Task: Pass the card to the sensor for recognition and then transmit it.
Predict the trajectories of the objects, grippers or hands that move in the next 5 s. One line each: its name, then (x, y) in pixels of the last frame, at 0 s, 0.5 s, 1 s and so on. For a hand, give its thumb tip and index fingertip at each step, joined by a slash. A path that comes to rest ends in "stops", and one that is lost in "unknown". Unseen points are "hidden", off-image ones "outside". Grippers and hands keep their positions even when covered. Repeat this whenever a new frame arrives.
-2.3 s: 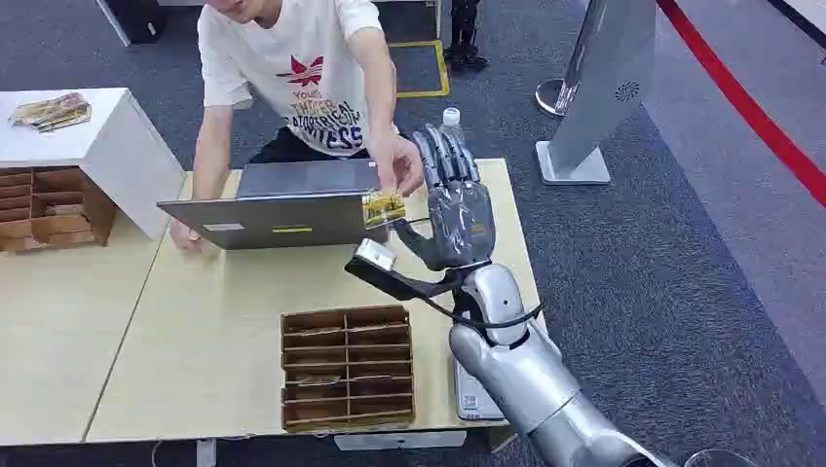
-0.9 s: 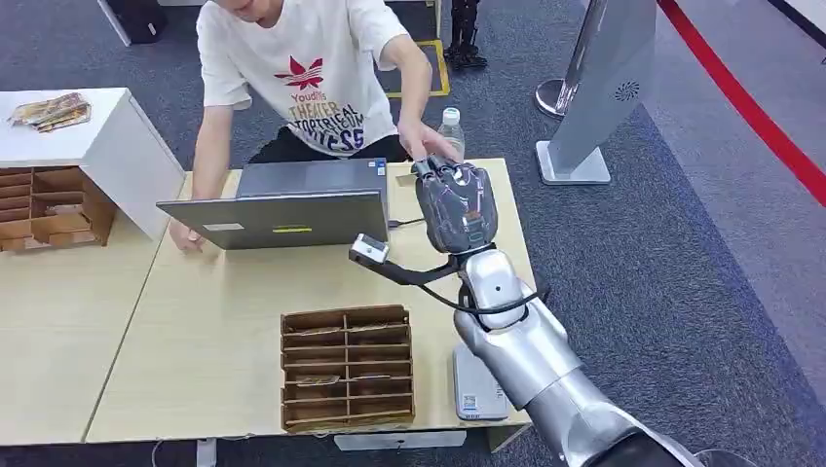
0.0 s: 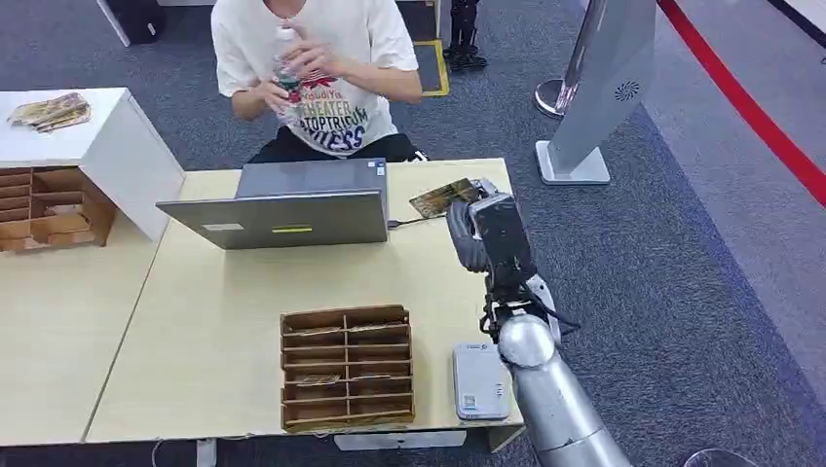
yellow printed card: (443, 199) (487, 239) (497, 293) (504, 324) (488, 350) (475, 337) (467, 318) (475, 316) (492, 326) (494, 335) (487, 341)
clear water bottle: (288, 76) hidden (57, 15) hidden hidden hidden hidden hidden hidden hidden hidden
grey robot hand: (457, 203)/(474, 188) (498, 244)/(512, 233) (509, 298)/(521, 286) (518, 325)/(526, 310) (502, 347)/(503, 331) (482, 337)/(483, 319) (469, 323)/(471, 303) (478, 320)/(478, 300) (497, 330)/(494, 312) (498, 338)/(494, 320) (493, 344)/(488, 326)
human hand on the left: (277, 83)/(292, 97) (245, 80)/(239, 98) (92, 18)/(66, 27) outside (160, 32)/(132, 27) (214, 37)/(203, 26) (266, 46)/(269, 29) (251, 68)/(245, 42) (246, 67)/(247, 35) (236, 60)/(244, 34) (229, 52)/(239, 25)
human hand on the right: (289, 27)/(280, 54) (228, 80)/(221, 90) (247, 122)/(237, 142) (256, 144)/(241, 160) (293, 130)/(287, 143) (292, 83)/(287, 82) (284, 46)/(278, 27) (291, 68)/(288, 35) (300, 69)/(291, 30) (303, 64)/(291, 30) (303, 60)/(294, 27)

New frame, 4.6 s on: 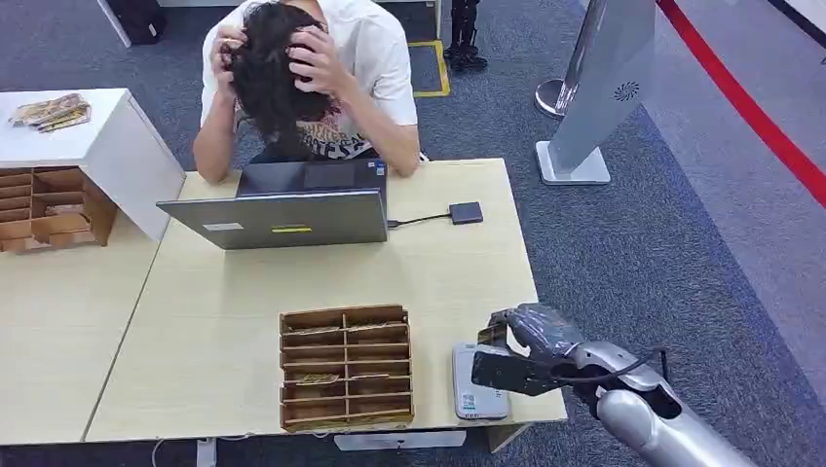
yellow printed card: (493, 337) (485, 342) (483, 346) (480, 348) (480, 344) stops
grey robot hand: (497, 339)/(493, 321) (492, 346)/(487, 328) (490, 350)/(484, 333) (487, 352)/(481, 335) (487, 348)/(482, 332) stops
human hand on the left: (234, 59)/(243, 35) (228, 51)/(238, 23) (222, 47)/(230, 20) (195, 37)/(185, 9) outside outside outside outside outside outside outside
human hand on the right: (303, 63)/(292, 31) (303, 59)/(295, 26) (306, 55)/(299, 21) (299, 53)/(286, 55) (273, 110)/(261, 125) (262, 143)/(253, 160) (316, 140)/(315, 151) (390, 159)/(398, 166) (397, 161)/(406, 166) stops

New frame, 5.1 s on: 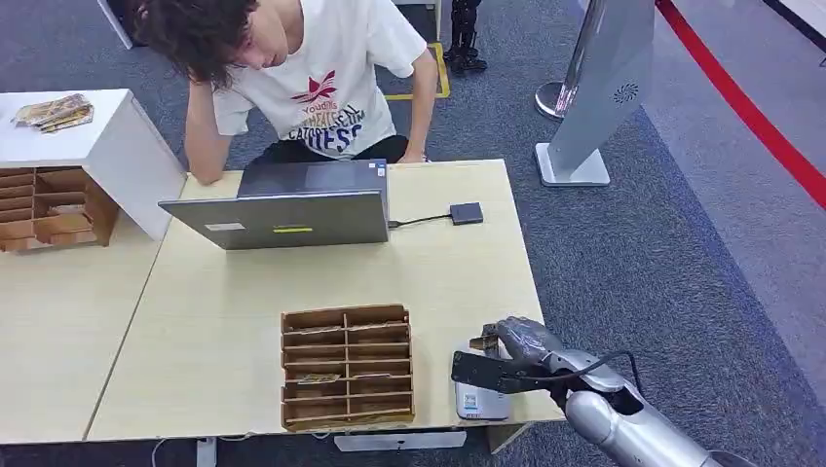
yellow printed card: (484, 342) (485, 343) (488, 346) (489, 347) (492, 350) (496, 343) (482, 321) (459, 291) (400, 226) (360, 164) (361, 142)
grey robot hand: (492, 348)/(487, 332) (493, 348)/(488, 332) (496, 351)/(490, 334) (497, 352)/(492, 335) (499, 355)/(494, 338) (502, 348)/(498, 332) (492, 321)/(495, 304) (471, 290)/(475, 273) (410, 226)/(415, 205) (368, 166)/(375, 142) (368, 146)/(372, 121)
human hand on the right: (396, 161)/(405, 166) (396, 161)/(405, 166) (396, 161)/(405, 166) (396, 161)/(405, 166) (396, 161)/(405, 166) (396, 161)/(405, 166) (396, 161)/(405, 166) (384, 146)/(388, 154) (358, 128)/(359, 140) (352, 134)/(358, 147) (367, 129)/(373, 141)

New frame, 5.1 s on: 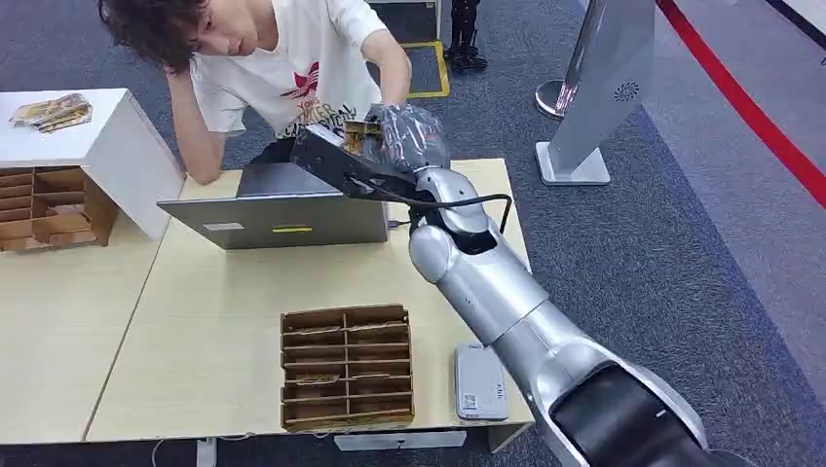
yellow printed card: (361, 138) (441, 170) (439, 182) (424, 195) stops
grey robot hand: (368, 142)/(372, 117) (297, 205)/(330, 124) (336, 205)/(314, 139) (359, 289)/(315, 207) (339, 354)/(349, 247) (338, 363)/(357, 247) (343, 350)/(351, 267) (353, 328)/(346, 289) (354, 333)/(346, 289) (352, 329)/(348, 308) (354, 326)/(349, 307)
human hand on the right: (370, 128)/(376, 139) (435, 169)/(445, 174) (434, 175)/(443, 182) (421, 186)/(433, 190) (411, 183)/(421, 189) (367, 163)/(376, 175) (351, 165)/(360, 180) (344, 173)/(354, 181) (338, 174)/(354, 182) (342, 168)/(356, 181) (349, 166)/(357, 179)

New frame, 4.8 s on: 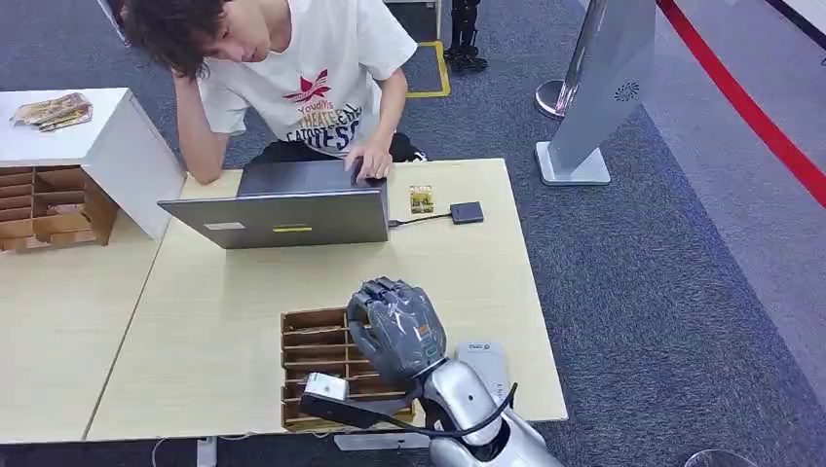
grey robot hand: (352, 325)/(350, 313) (356, 328)/(348, 297) (356, 330)/(346, 298) (357, 332)/(348, 306) (358, 333)/(351, 312) (361, 333)/(355, 315) (363, 332)/(359, 317) (365, 332)/(361, 319) (368, 328)/(363, 315) (366, 325)/(363, 312) (370, 321)/(367, 307)

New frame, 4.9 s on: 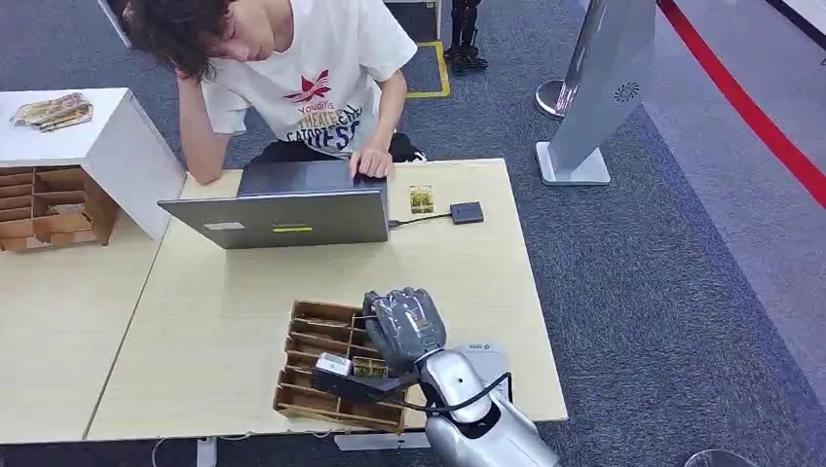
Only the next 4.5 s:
yellow printed card: (377, 317) (377, 307) (376, 295) (376, 276) (376, 257) (358, 220) (340, 184) (345, 163) (370, 150) (398, 146)
yellow printed card: (370, 368) (370, 356) (373, 350) hidden hidden hidden (373, 348) stops
grey robot hand: (369, 323)/(366, 308) (373, 313)/(370, 299) (378, 301)/(374, 286) (387, 285)/(384, 272) (396, 270)/(394, 257) (376, 231)/(373, 218) (356, 193)/(353, 179) (359, 174)/(355, 159) (347, 186)/(354, 137) (323, 217)/(345, 119)
human hand on the right: (352, 165)/(352, 177) (352, 165)/(352, 177) (352, 165)/(352, 177) (352, 165)/(352, 177) (352, 165)/(351, 177) (346, 156)/(349, 167) (339, 148)/(346, 157) (351, 135)/(359, 145) (374, 132)/(382, 142) (392, 139)/(400, 147)

